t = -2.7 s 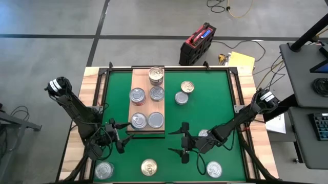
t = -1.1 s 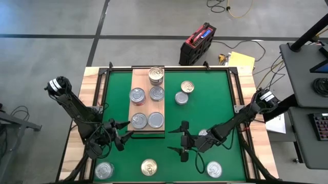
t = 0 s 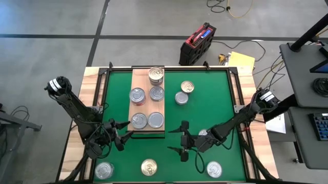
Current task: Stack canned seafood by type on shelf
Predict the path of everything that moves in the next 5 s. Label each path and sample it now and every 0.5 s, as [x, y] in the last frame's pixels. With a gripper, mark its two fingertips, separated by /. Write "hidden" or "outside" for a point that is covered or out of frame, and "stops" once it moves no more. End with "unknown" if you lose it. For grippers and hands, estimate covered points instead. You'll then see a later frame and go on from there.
robot's left gripper: [130, 122]/[134, 131] [130, 122]/[134, 131] [131, 124]/[134, 133] [138, 125]/[140, 133] [141, 124]/[141, 125] [140, 122]/[140, 122] stops
robot's right gripper: [167, 146]/[168, 133] [167, 146]/[168, 132] [167, 145]/[168, 131] [167, 145]/[168, 131] [167, 145]/[168, 131] [167, 142]/[168, 129] [167, 141]/[168, 128] [167, 141]/[168, 128] [167, 141]/[168, 128] [168, 127]/[170, 117] [171, 116]/[172, 112]

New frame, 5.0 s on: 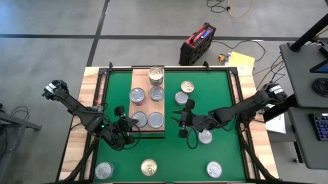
robot's left gripper: [138, 120]/[138, 120] [138, 120]/[138, 120] [137, 119]/[137, 119] [137, 117]/[137, 117] [137, 117]/[137, 117] [138, 117]/[138, 117] [140, 118]/[140, 118] [142, 121]/[142, 121] [146, 128]/[146, 128] [153, 147]/[153, 147] [159, 157]/[159, 157]
robot's right gripper: [171, 116]/[172, 112] [175, 110]/[175, 110] [179, 104]/[179, 104] [179, 99]/[179, 98] [182, 100]/[182, 100] [185, 101]/[185, 101] [188, 113]/[188, 113] [200, 127]/[200, 127] [209, 136]/[209, 136] [214, 140]/[214, 140] [214, 133]/[214, 133]

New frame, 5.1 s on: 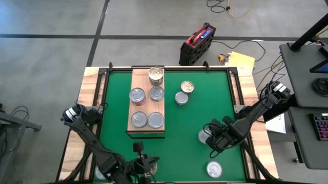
silver pull-tab can: [205, 136] [204, 137] [197, 145] [197, 145] [197, 145] [193, 148] [190, 152] stops
robot's left gripper: [159, 158]/[159, 158] [163, 162]/[163, 162] [166, 162]/[166, 162] [170, 161]/[170, 161] [174, 163]/[174, 163] [175, 164]/[175, 164] [179, 164]/[179, 164] [183, 165]/[183, 165] [191, 162]/[191, 162] [188, 161]/[188, 161] [187, 161]/[187, 161]
robot's right gripper: [213, 131]/[213, 131] [210, 132]/[210, 132] [202, 141]/[202, 141] [206, 137]/[206, 137] [206, 136]/[206, 136] [200, 144]/[200, 144] [199, 139]/[199, 139] [197, 143]/[197, 143] [200, 148]/[200, 148] [198, 146]/[198, 146] [196, 150]/[196, 147]

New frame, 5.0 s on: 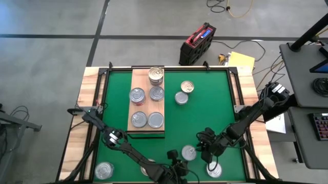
robot's left gripper: [187, 161]/[187, 161] [186, 163]/[186, 163] [186, 164]/[186, 164] [188, 162]/[188, 162] [187, 160]/[187, 160] [186, 159]/[186, 159] [187, 158]/[187, 158] [185, 159]/[185, 159] [185, 162]/[185, 162] [179, 166]/[179, 166] outside
robot's right gripper: [196, 150]/[196, 147] [194, 152]/[196, 144] [193, 153]/[195, 143] [192, 153]/[195, 144] [192, 154]/[195, 144] [192, 153]/[194, 143] [192, 153]/[194, 144] [192, 154]/[195, 145] stops

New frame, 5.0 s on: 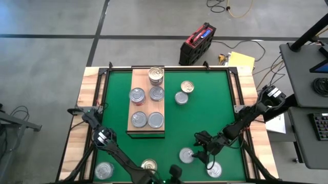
robot's left gripper: outside [178, 180]/[178, 180] [179, 182]/[179, 182] [180, 172]/[180, 172] [185, 166]/[185, 166] [183, 161]/[183, 161] [184, 161]/[184, 161] [184, 160]/[184, 160] stops

